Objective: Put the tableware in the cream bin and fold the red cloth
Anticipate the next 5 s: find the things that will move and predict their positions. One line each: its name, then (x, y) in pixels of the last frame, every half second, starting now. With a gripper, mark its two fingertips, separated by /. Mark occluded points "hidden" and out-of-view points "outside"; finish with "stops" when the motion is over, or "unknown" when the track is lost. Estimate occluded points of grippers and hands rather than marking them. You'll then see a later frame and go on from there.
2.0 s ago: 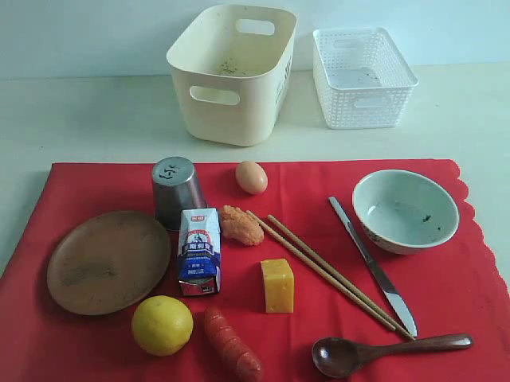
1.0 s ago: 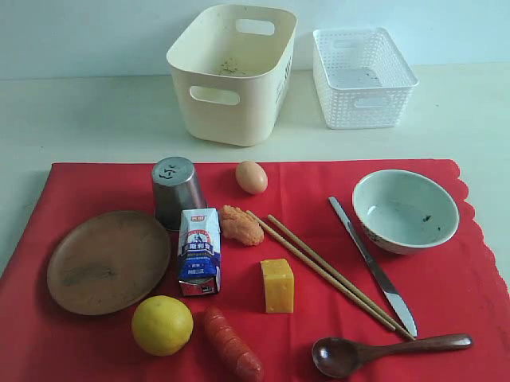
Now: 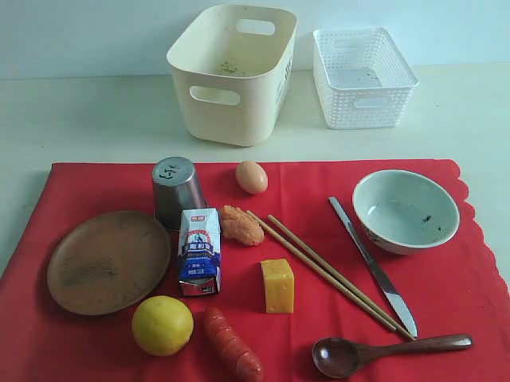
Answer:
brown egg: (251, 177) (251, 177) (251, 177) (251, 177) (251, 177) (256, 163) (261, 145) (267, 127) hidden (363, 75) (347, 75)
robot's right gripper: outside outside (485, 180)/(486, 180) (367, 189)/(380, 188) (244, 169)/(285, 156) (233, 172)/(272, 163) (239, 187)/(263, 177) (247, 132)/(274, 127) (330, 52)/(359, 53) (343, 63)/(379, 67) (331, 51)/(382, 57)

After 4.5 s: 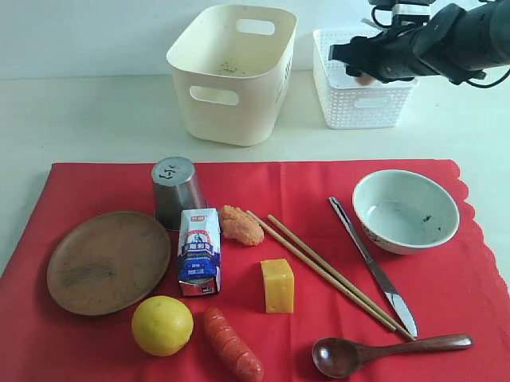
brown egg: (363, 75) (347, 75) (337, 76) hidden (331, 65) (331, 65) hidden hidden (331, 65) stops
fried chicken piece: (240, 225) (240, 225) (240, 225) (240, 225) (240, 225) (241, 209) (245, 171) (307, 88) (354, 45) (357, 40) (350, 48)
robot's right gripper: (343, 63)/(379, 67) (331, 51)/(382, 57) (307, 67)/(358, 67) (230, 180)/(275, 156) (231, 249)/(263, 205) (240, 238)/(257, 213) (232, 194)/(250, 174) (292, 118)/(318, 104) (345, 58)/(372, 55) (335, 48)/(361, 47) (320, 65)/(362, 65)

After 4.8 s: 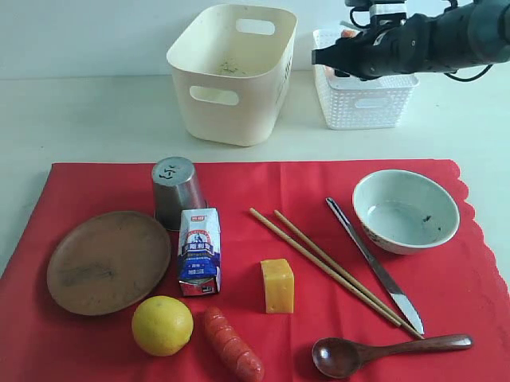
fried chicken piece: (351, 43) (348, 56) (344, 69) (341, 79) hidden hidden (341, 79) (341, 79) hidden hidden (341, 79)
yellow lemon: (163, 326) (163, 326) (163, 326) (163, 326) (163, 326) (163, 326) (163, 326) (146, 311) (116, 275) (191, 154) (333, 52)
robot's right gripper: (329, 62)/(355, 62) (319, 63)/(364, 63) (327, 30)/(378, 28) (356, 44)/(371, 45) (279, 147)/(279, 147) (174, 279)/(207, 251) (130, 365)/(177, 303) (146, 368)/(180, 320) (105, 321)/(149, 270) (179, 180)/(218, 151) (315, 70)/(352, 63)

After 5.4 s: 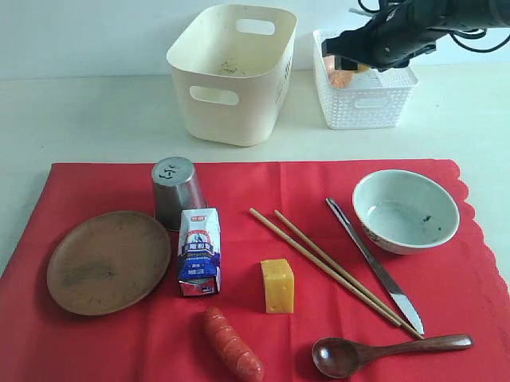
yellow lemon: (363, 59) (357, 72) (348, 89) (355, 94) (355, 94) hidden hidden hidden (355, 94) stops
robot's right gripper: (335, 65)/(369, 64) (336, 74)/(370, 75) (333, 71)/(374, 73) (351, 21)/(386, 23) (353, 76)/(353, 76) (280, 222)/(286, 220) (225, 274)/(279, 247) (237, 303)/(291, 278) (248, 302)/(302, 279) (247, 311)/(303, 295) (250, 297)/(282, 288)

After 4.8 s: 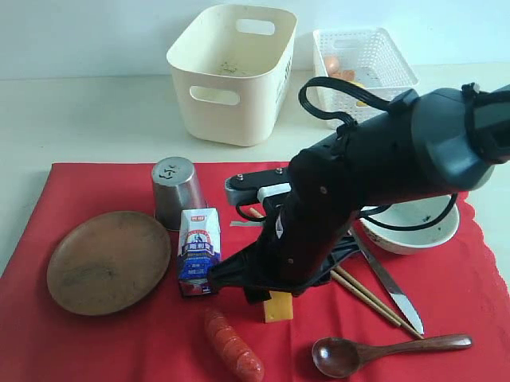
yellow cheese wedge: (277, 295) (273, 283) (310, 163) (343, 94) (356, 54) (348, 47) (345, 62) (336, 73) stops
robot's right gripper: (244, 298)/(286, 287) (246, 284)/(278, 276) (277, 164)/(309, 161) (340, 65)/(368, 68) (341, 42)/(366, 46) (335, 28)/(359, 32) (333, 51)/(357, 51) (325, 46)/(365, 47) (350, 7)/(387, 8) (323, 92)/(323, 92) (211, 263)/(228, 252)

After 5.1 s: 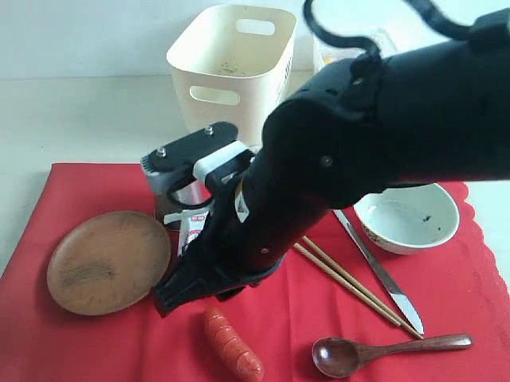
red sausage: (232, 345) (232, 345) (232, 345) (234, 341) (246, 326) (331, 113) (386, 48) (365, 50) (345, 52) (342, 71) (333, 82)
robot's right gripper: (202, 285)/(228, 266) (196, 318)/(244, 282) (196, 321)/(246, 281) (212, 364)/(256, 319) (224, 345)/(247, 320) (307, 124)/(333, 113) (365, 46)/(391, 39) (349, 35)/(372, 31) (328, 47)/(349, 43) (321, 65)/(353, 59) (334, 41)/(386, 35)

